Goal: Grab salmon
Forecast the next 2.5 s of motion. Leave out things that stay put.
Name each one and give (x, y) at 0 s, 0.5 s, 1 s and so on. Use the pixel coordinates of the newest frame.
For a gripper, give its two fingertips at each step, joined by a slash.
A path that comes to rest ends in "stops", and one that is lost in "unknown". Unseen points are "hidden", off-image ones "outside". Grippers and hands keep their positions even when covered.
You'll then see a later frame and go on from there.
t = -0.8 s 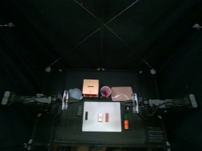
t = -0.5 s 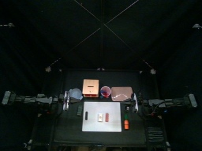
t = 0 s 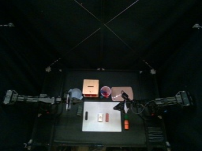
right gripper: (113, 109)/(113, 108) (112, 113)/(112, 113) (110, 115)/(109, 113) (108, 117)/(107, 113) (106, 118)/(105, 114) (104, 120)/(103, 115)

